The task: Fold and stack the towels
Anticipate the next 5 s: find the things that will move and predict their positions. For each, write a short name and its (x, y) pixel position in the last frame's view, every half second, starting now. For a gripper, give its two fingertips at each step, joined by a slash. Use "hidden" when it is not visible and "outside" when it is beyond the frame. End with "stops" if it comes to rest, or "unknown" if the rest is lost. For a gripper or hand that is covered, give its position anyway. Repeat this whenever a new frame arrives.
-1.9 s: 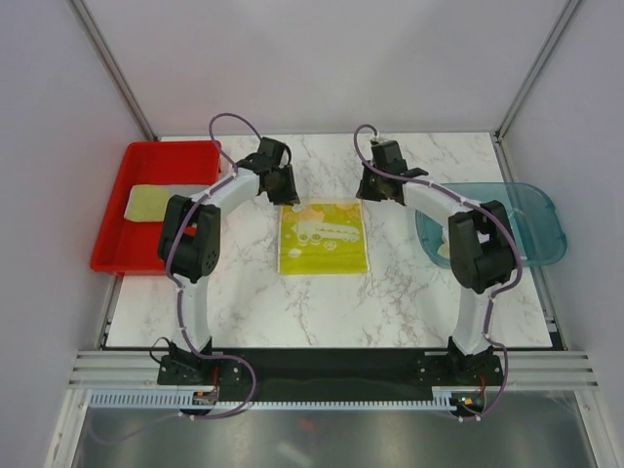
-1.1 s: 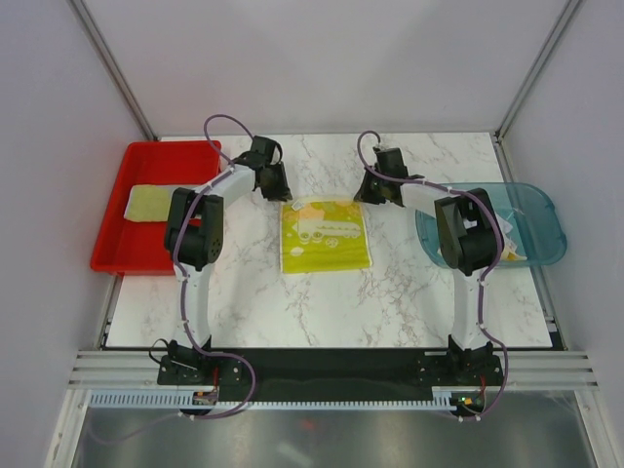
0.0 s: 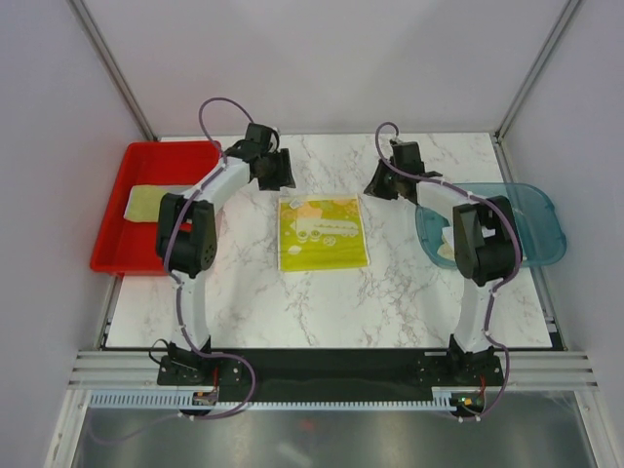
robot's left gripper: (280, 188)/(295, 186) (299, 242)/(304, 242) (287, 268)/(290, 268) (281, 272)/(286, 271) (273, 268)/(286, 265) (277, 274)/(289, 270) (279, 272)/(288, 267) (281, 270)/(283, 269) (279, 273)/(279, 273) (278, 266)/(278, 266) (278, 249)/(278, 249)
robot's right gripper: (366, 191)/(368, 192) (364, 235)/(364, 235) (364, 261)/(364, 261) (366, 262)/(366, 262) (367, 258)/(378, 261) (364, 265)/(375, 268) (367, 264)/(373, 266) (369, 266)/(369, 266) (370, 271)/(370, 271) (371, 265)/(371, 265) (368, 239)/(368, 239)

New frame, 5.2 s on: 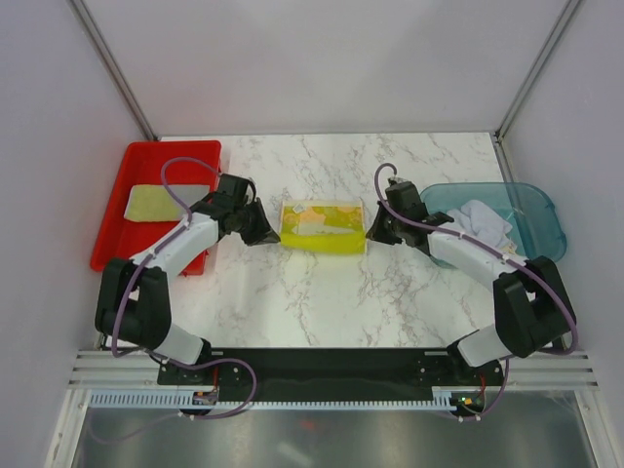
yellow-green patterned towel: (324, 228) (322, 224) (320, 220) (320, 215) stops
robot's left gripper: (278, 239)/(278, 239) (279, 214)/(279, 214) (278, 207)/(278, 207) (281, 198)/(281, 198) (282, 195)/(285, 193) (279, 186)/(295, 178) (290, 195)/(301, 189) stops
robot's right gripper: (368, 235)/(368, 235) (366, 211)/(366, 211) (359, 201)/(359, 201) (363, 200)/(363, 200) (365, 201)/(365, 201) (366, 196)/(374, 199) (361, 217)/(369, 220) (355, 224)/(363, 226) (355, 222)/(365, 225) (357, 224)/(361, 226) (364, 227)/(369, 229)

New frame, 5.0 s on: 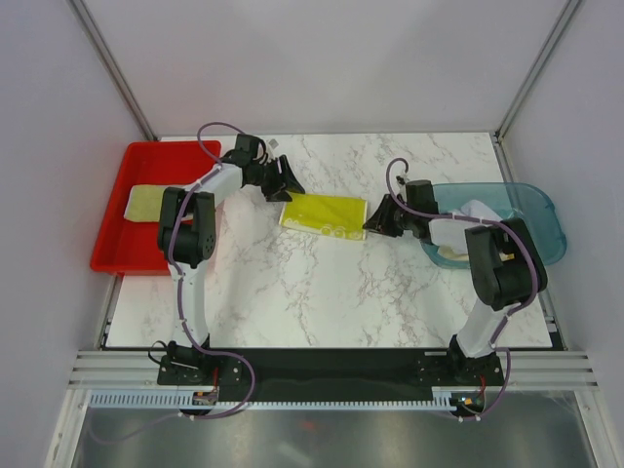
yellow-green patterned towel: (324, 215) (324, 215) (325, 214) (327, 213) (327, 213) (325, 213) (326, 214) (328, 215) (329, 216) (324, 217) (292, 216)
robot's left gripper: (292, 199)/(304, 192) (292, 196)/(304, 189) (293, 201)/(305, 193) (286, 195)/(301, 187) (290, 222)/(305, 215) (279, 220)/(296, 212) (280, 210)/(298, 205) (286, 207)/(297, 204) (294, 209)/(302, 207) (292, 211)/(292, 211) (271, 202)/(271, 202)
robot's right gripper: (364, 226)/(370, 228) (362, 193)/(365, 194) (364, 207)/(368, 209) (363, 207)/(368, 209) (357, 214)/(362, 216) (358, 224)/(362, 225) (360, 225)/(362, 226) (360, 220)/(367, 222) (361, 193)/(371, 195) (364, 190)/(375, 192) (366, 196)/(378, 198)

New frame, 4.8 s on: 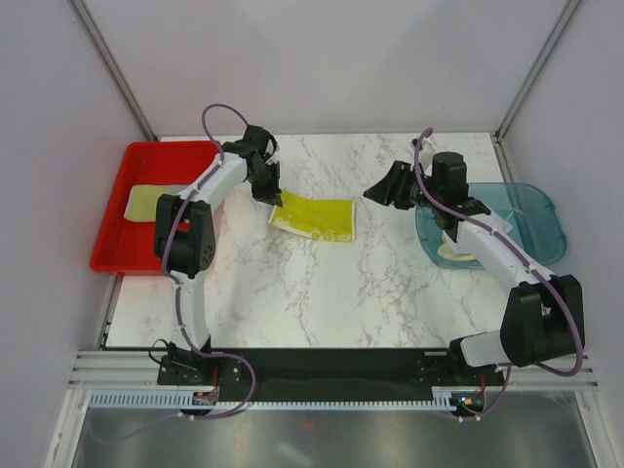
yellow-green patterned towel: (313, 217) (260, 213) (227, 207) (212, 199) (198, 191) (187, 189) (182, 192) (176, 195) stops
robot's left gripper: (281, 205)/(281, 205) (239, 201)/(239, 201) (182, 183)/(182, 183) (158, 183)/(158, 183) (151, 182)/(151, 182) (151, 183)/(151, 183) (143, 190)/(143, 190) (132, 184)/(142, 183) (147, 185)/(164, 183) (166, 201)/(180, 200) (190, 174)/(205, 168)
robot's right gripper: (365, 193)/(377, 195) (367, 199)/(379, 201) (368, 206)/(379, 208) (366, 206)/(376, 207) (362, 215)/(372, 218) (353, 224)/(363, 227) (354, 227)/(364, 230) (355, 227)/(365, 230) (356, 226)/(366, 229) (360, 221)/(371, 224) (362, 221)/(374, 223)

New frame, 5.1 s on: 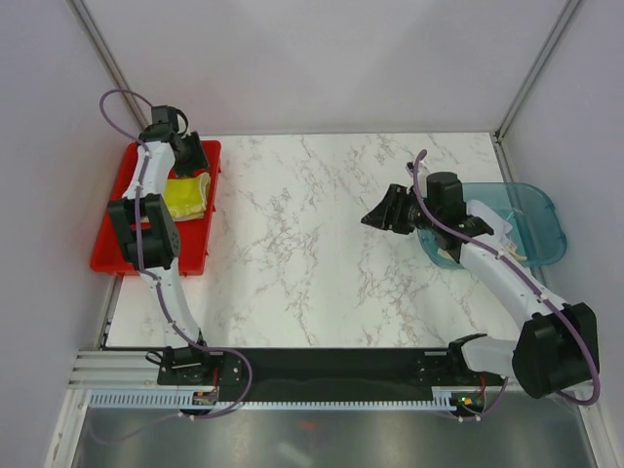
pale lavender towel: (478, 228) (478, 228) (478, 228) (478, 228) (478, 228) (478, 228) (476, 229) (443, 207) (350, 230) (305, 282) (302, 285)
yellow and cream towel: (477, 246) (477, 246) (477, 246) (477, 246) (477, 246) (477, 246) (477, 246) (470, 237) (461, 226) stops
robot's left gripper: (194, 176)/(209, 170) (206, 175)/(220, 168) (196, 180)/(196, 180) (208, 198)/(208, 198) (194, 178)/(205, 174) (292, 229)/(319, 233) (287, 233)/(313, 240) (285, 233)/(311, 240) (261, 224)/(291, 229) (263, 232)/(291, 233) (237, 239)/(266, 236)
robot's right gripper: (362, 220)/(374, 222) (365, 219)/(377, 221) (368, 217)/(380, 219) (368, 217)/(381, 219) (374, 196)/(389, 200) (478, 183)/(494, 198) (477, 215)/(485, 221) (477, 145)/(477, 145) (350, 224)/(350, 224) (343, 217)/(361, 217) (307, 226)/(321, 223)

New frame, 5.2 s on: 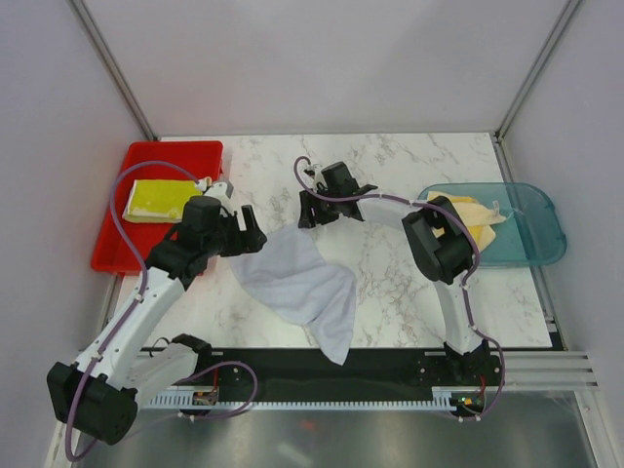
pale lavender towel: (301, 286) (301, 286) (306, 286) (316, 282) (321, 280) (321, 280) (321, 280) (322, 282) (325, 281) (341, 241) (359, 195)
robot's left gripper: (237, 241)/(265, 237) (239, 241)/(266, 238) (244, 243)/(269, 239) (263, 218)/(288, 216) (263, 219)/(282, 219) (269, 219)/(286, 220) (273, 220)/(283, 220) (280, 222)/(280, 222) (292, 232)/(292, 232) (290, 133)/(290, 133) (284, 184)/(284, 184)
robot's right gripper: (300, 226)/(314, 221) (295, 223)/(304, 218) (311, 229)/(311, 229) (354, 224)/(354, 224) (353, 224)/(360, 223) (350, 226)/(357, 224) (349, 227)/(355, 225) (351, 229)/(352, 229) (359, 240)/(359, 240) (364, 131)/(364, 131) (434, 181)/(434, 181)

